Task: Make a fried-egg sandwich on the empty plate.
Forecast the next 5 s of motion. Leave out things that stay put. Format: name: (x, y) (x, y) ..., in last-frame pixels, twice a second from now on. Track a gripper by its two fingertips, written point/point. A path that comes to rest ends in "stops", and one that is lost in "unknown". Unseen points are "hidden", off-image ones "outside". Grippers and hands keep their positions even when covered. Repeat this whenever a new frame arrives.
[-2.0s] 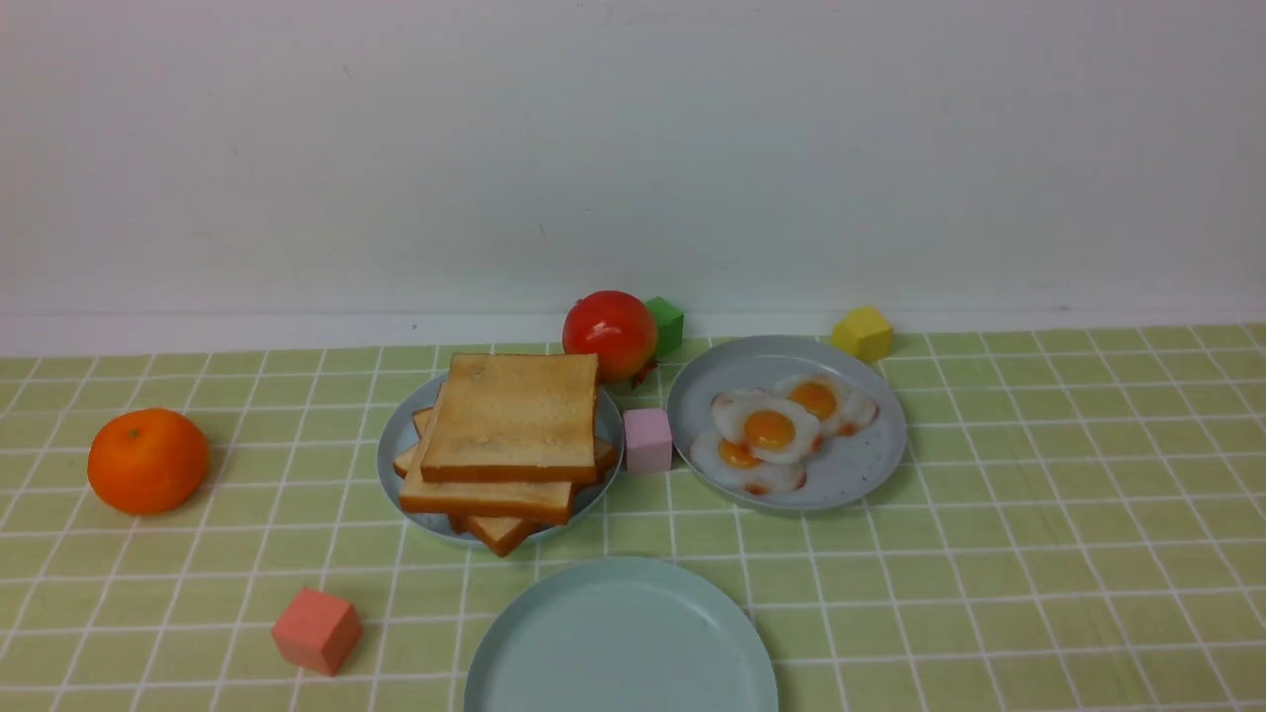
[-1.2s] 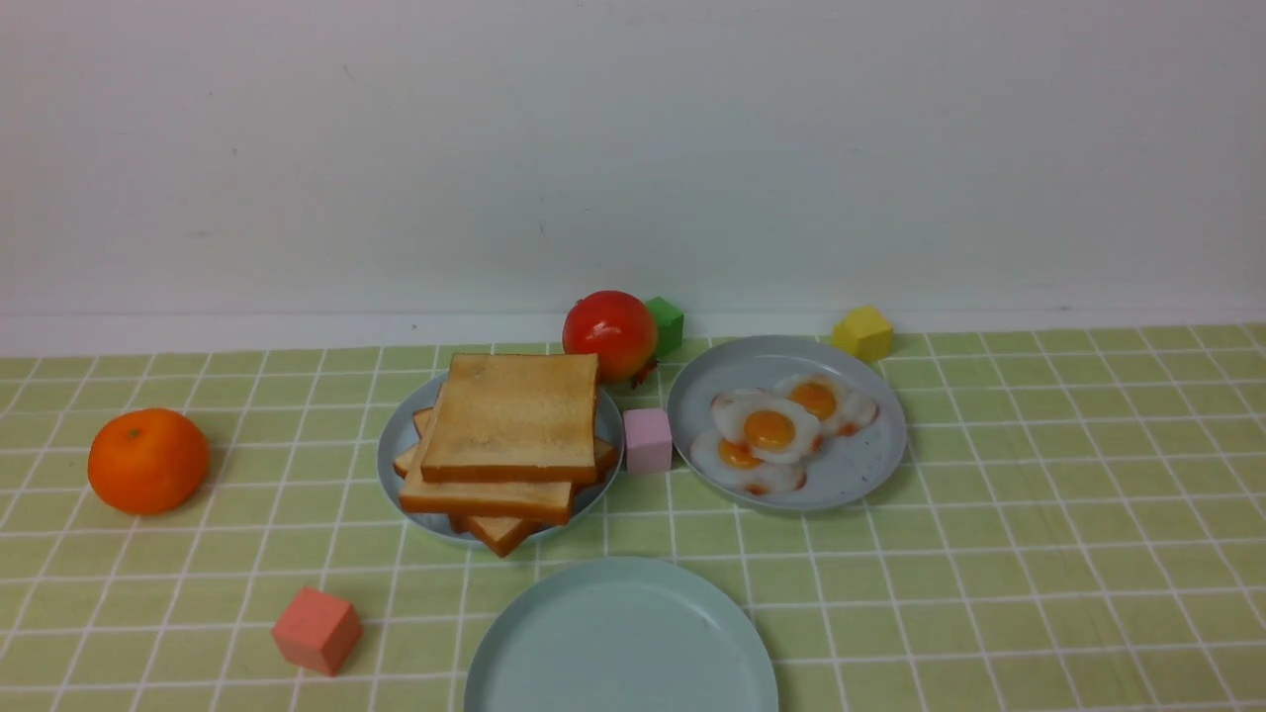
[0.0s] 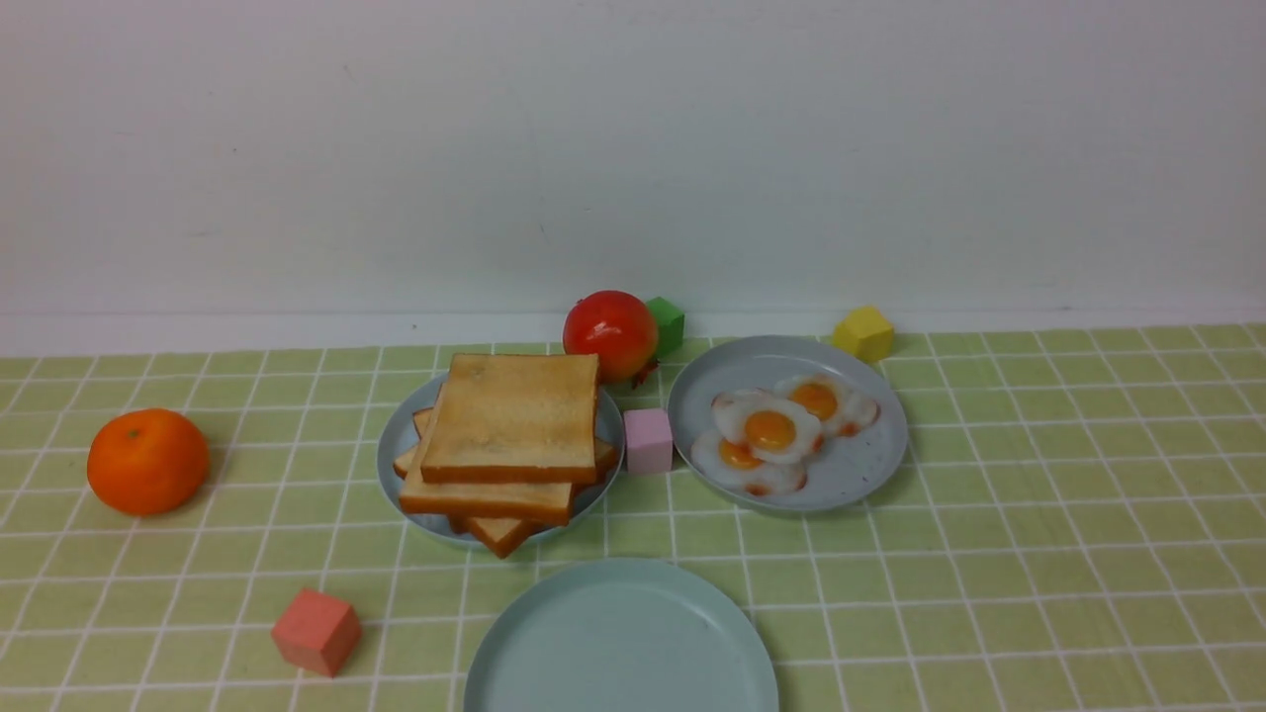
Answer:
toast slice: (512, 417) (512, 417) (512, 417) (512, 417) (512, 417) (510, 411) (591, 611) (613, 655) stops
fried egg: (766, 425) (766, 425) (766, 425) (766, 425) (766, 425) (766, 425) (766, 425) (766, 425) (764, 422) (733, 368) (648, 577)
robot's left gripper: outside outside (133, 448)/(180, 425) (413, 383)/(443, 369) (438, 427)/(470, 412) (444, 411)/(456, 406) (509, 626)/(522, 618) (527, 708)/(540, 701) (508, 652)/(569, 625) (332, 467)/(402, 431) (370, 442)/(427, 406)
robot's right gripper: outside outside (1096, 307)/(1141, 318) (977, 417)/(1015, 425) (974, 415)/(1012, 424) (968, 377)/(1007, 391) (838, 412)/(875, 440) (795, 422)/(829, 459) (798, 430)/(807, 439) (752, 315)/(760, 321) (635, 565)/(651, 567)

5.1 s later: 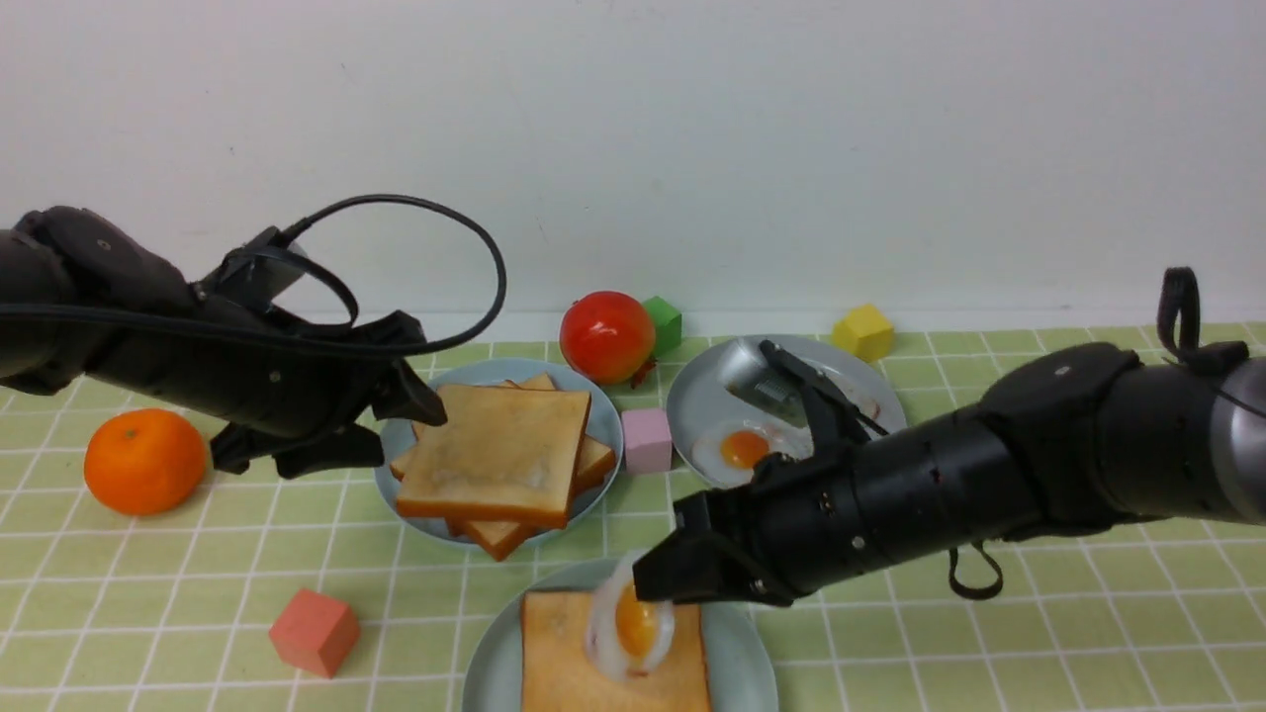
toast slice: (494, 457) (506, 451) (520, 443) (519, 443) (514, 443) (507, 449) (510, 451) (543, 431) (609, 597) (642, 661) (647, 667)
fried egg: (631, 619) (672, 663) (663, 659) (618, 642) (616, 671) (617, 672) (619, 672) (619, 672) hidden hidden hidden
robot's left gripper: (389, 447)/(443, 412) (436, 462)/(479, 432) (457, 457)/(457, 457) (454, 453)/(454, 453) (436, 455)/(467, 434) (412, 431)/(455, 405) (430, 464)/(459, 447) (467, 421)/(471, 418) (535, 639)/(540, 636) outside/(587, 703) outside
robot's right gripper: (635, 586)/(657, 589) (653, 653)/(717, 650) (685, 651)/(693, 651) (630, 633)/(638, 635) (649, 636)/(701, 634) (775, 555)/(849, 536) (780, 546)/(841, 535) (845, 580)/(881, 576) (927, 505)/(935, 504) (1054, 481)/(1054, 481) (1250, 609)/(1251, 608)

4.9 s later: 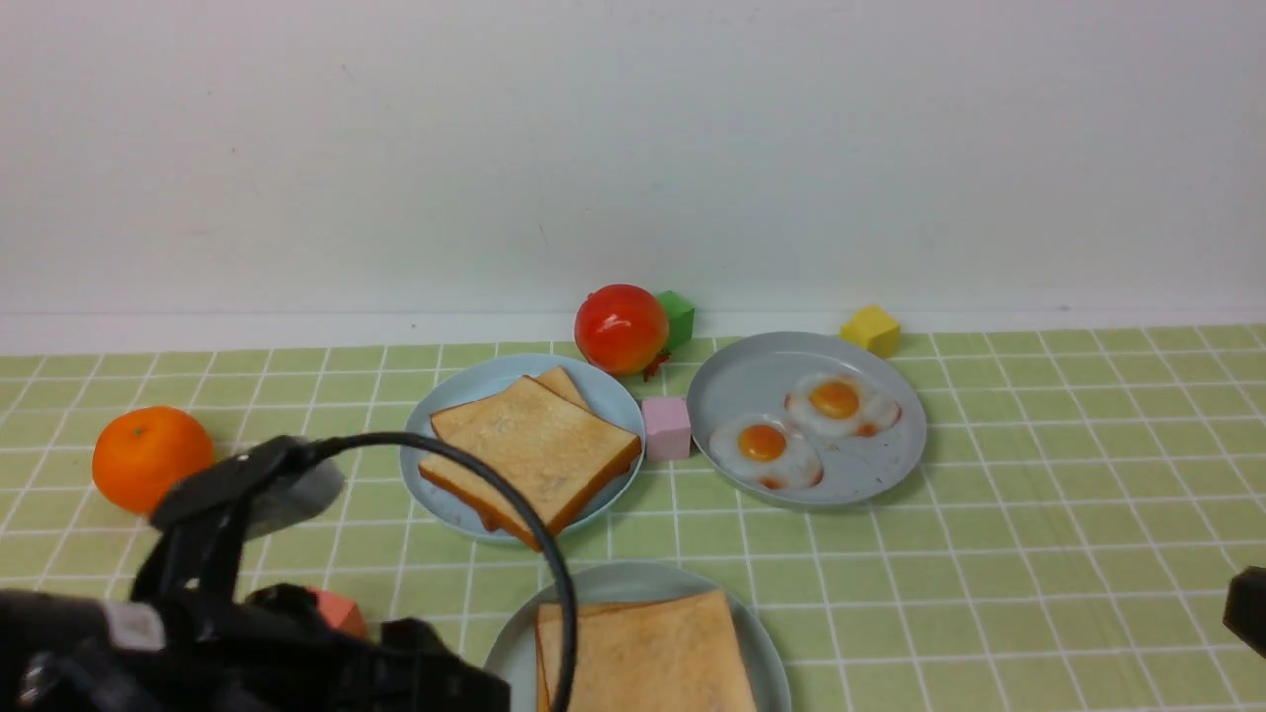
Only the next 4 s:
robot's left gripper: outside outside (21, 680)/(21, 680) outside outside stops
robot's right gripper: (1237, 602)/(1238, 601) (1220, 683)/(1221, 682) (1211, 704)/(1213, 703) (1209, 706)/(1213, 703) outside outside/(1236, 709) outside outside outside

